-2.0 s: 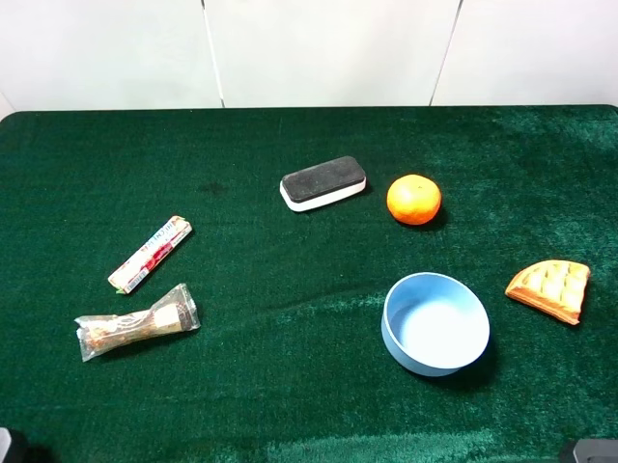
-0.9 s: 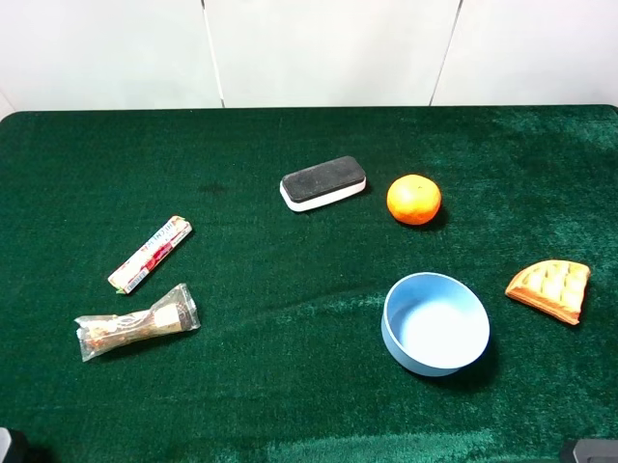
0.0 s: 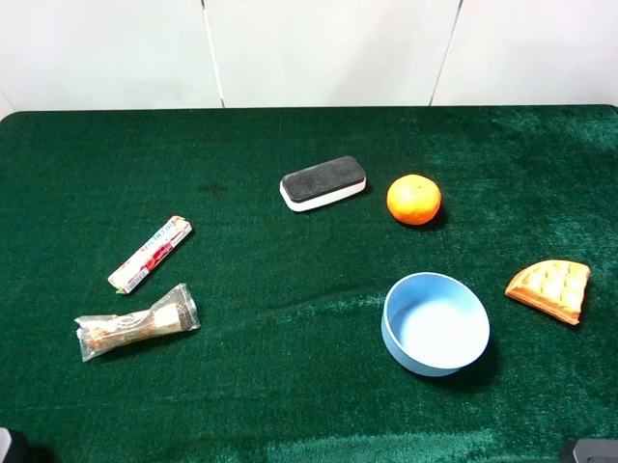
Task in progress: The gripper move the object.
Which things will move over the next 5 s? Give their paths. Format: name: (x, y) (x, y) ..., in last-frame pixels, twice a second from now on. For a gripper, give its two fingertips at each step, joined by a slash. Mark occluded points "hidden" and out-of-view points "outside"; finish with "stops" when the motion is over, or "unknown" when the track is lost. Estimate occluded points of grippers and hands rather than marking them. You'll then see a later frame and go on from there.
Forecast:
light blue bowl: (436, 324) (436, 324) (436, 324) (436, 324) (436, 324) (436, 324) (436, 324) (436, 324) (436, 315) (436, 312) (420, 290)
black robot gripper: outside (585, 231)/(616, 246) (560, 280)/(616, 290) (503, 293)/(587, 304) (459, 301)/(544, 309) (441, 308)/(521, 315) (447, 314)/(508, 316) (460, 317)/(496, 317) (471, 320)/(486, 319) (473, 321)/(483, 320) (459, 295)/(469, 294)

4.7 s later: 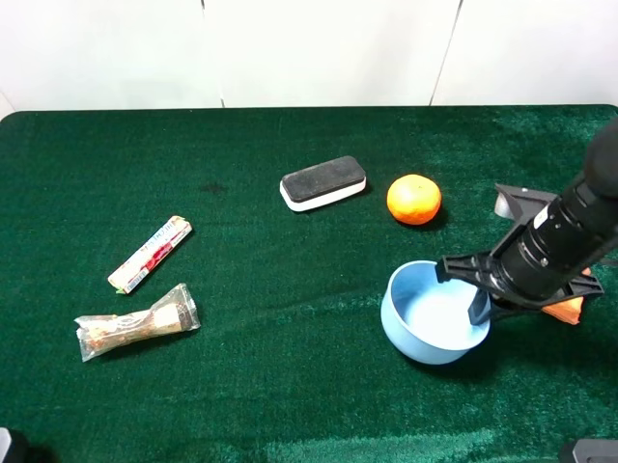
light blue bowl: (436, 313) (405, 268) (352, 199) (294, 153) (262, 163) (230, 172) (215, 180) (217, 184) stops
black robot gripper: (473, 321)/(483, 320) (444, 270)/(454, 267) (390, 192)/(402, 188) (330, 144)/(341, 138) (296, 152)/(305, 147) (263, 161)/(270, 156) (246, 167)/(253, 162) (247, 171)/(254, 166) (248, 180)/(257, 172) (235, 179)/(262, 155) (224, 156)/(264, 123)

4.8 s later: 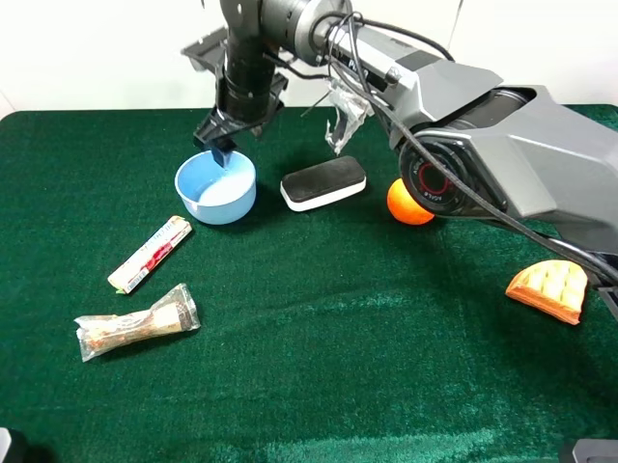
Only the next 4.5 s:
black robot gripper: (223, 167)/(259, 138) (224, 143)/(269, 108) (225, 120)/(280, 77) (339, 200)/(408, 145) (438, 287)/(519, 219) (525, 338)/(596, 275) outside outside outside outside

